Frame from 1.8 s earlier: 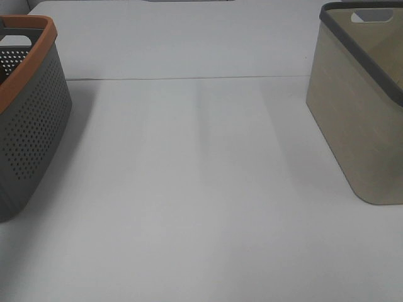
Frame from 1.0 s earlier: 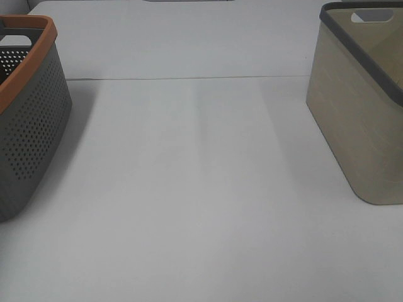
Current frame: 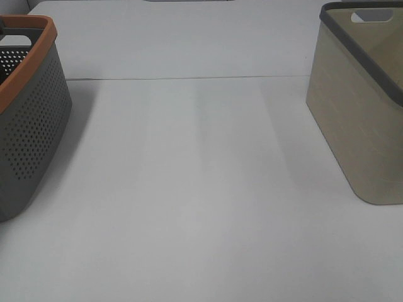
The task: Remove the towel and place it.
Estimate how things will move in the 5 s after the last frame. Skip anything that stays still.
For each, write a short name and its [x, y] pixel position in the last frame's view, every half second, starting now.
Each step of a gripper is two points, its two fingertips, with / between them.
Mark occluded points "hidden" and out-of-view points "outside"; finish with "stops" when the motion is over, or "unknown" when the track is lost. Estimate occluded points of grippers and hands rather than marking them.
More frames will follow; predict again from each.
brown towel: hidden hidden hidden [7, 48] [23, 22] [48, 17] [98, 29] [186, 38] [211, 42] [205, 44] [199, 45]
right gripper: outside outside outside outside outside outside outside [255, 68]/[252, 55] [236, 67]/[236, 51] [208, 65]/[213, 44] [180, 63]/[190, 37]

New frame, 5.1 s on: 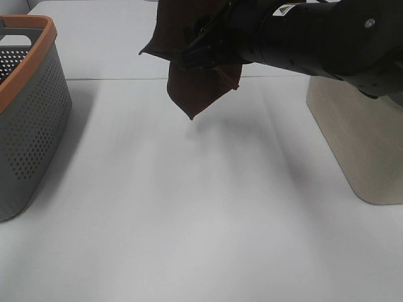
brown towel: [198, 45] [207, 45] [215, 45] [224, 43] [235, 40] [246, 37] [249, 37] [253, 37] [250, 39] [230, 43] [211, 47]
right gripper: [176, 63]/[186, 36] [178, 62]/[187, 36] [180, 60]/[188, 36] [185, 58]/[190, 39] [194, 47]/[199, 35] [204, 37]/[209, 28] [209, 38]/[214, 30] [215, 38]/[219, 31] [218, 40]/[221, 33] [212, 43]/[214, 36] [206, 47]/[206, 39]

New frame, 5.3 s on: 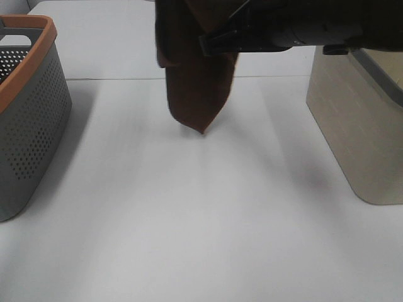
brown towel: [198, 49] [180, 65] [163, 72] [147, 78] [164, 64] [194, 40] [200, 66] [200, 102] [200, 125] [202, 145] [201, 155]
left gripper: outside outside outside outside outside outside outside [122, 91]/[128, 90] [110, 143]/[120, 141] [90, 151]/[112, 149] [46, 77]/[94, 80]
right gripper: [203, 49]/[201, 40] [221, 38]/[219, 31] [208, 36]/[206, 28] [187, 36]/[185, 27] outside outside outside [274, 96]/[280, 96] [278, 146]/[291, 143] [280, 154]/[309, 150] [284, 110]/[326, 114]

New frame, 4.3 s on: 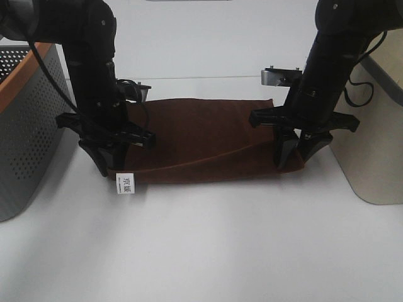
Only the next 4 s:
brown towel: [203, 142] [201, 152] [200, 162] stops
left gripper: [105, 176]/[118, 172] [61, 102]/[100, 103] [17, 28]/[82, 34] outside outside outside outside outside outside
right gripper: [279, 168]/[303, 162] [283, 125]/[320, 126] [287, 81]/[337, 90] outside outside outside outside outside outside

